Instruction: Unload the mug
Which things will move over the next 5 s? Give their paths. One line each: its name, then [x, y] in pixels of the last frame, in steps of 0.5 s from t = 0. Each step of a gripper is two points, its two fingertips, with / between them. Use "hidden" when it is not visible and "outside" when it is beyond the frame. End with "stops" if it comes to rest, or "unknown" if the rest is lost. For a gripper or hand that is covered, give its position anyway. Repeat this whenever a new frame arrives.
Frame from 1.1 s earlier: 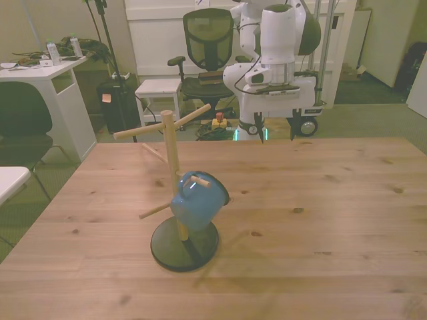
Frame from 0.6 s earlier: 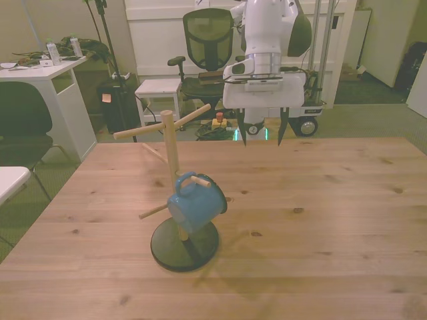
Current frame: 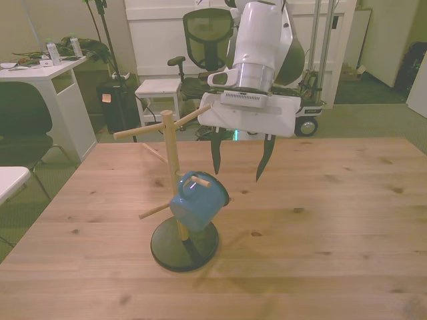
blue enamel mug: [199, 201] [199, 201] [197, 203] [197, 201] [198, 200] [201, 203] [202, 204] [200, 202] [202, 198] [207, 197] [213, 198]
gripper: [221, 172]/[258, 179] [226, 182]/[265, 193] [226, 202]/[266, 217] [204, 207]/[244, 226] [191, 218]/[229, 239] [198, 221]/[226, 237] [209, 223]/[222, 230] [216, 225]/[216, 225] [219, 222]/[219, 222] [223, 217]/[223, 217] [232, 218]/[232, 218]

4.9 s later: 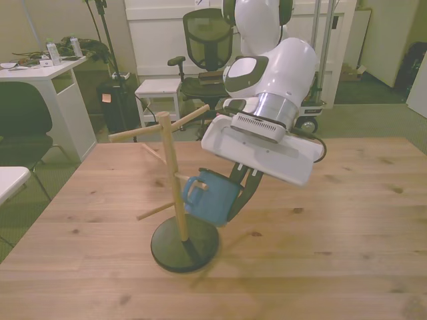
blue enamel mug: [212, 197] [224, 203] [259, 204] [326, 190] [309, 137] [268, 147] [257, 171] [253, 178] stops
gripper: [231, 217]/[231, 217] [243, 224]/[243, 224] [265, 232]/[265, 232] [360, 219]/[360, 219] [328, 140]/[328, 140] [281, 155]/[281, 155] [273, 179]/[273, 179] [267, 185]/[267, 185] [266, 184]/[267, 184] [257, 158]/[274, 159] unknown

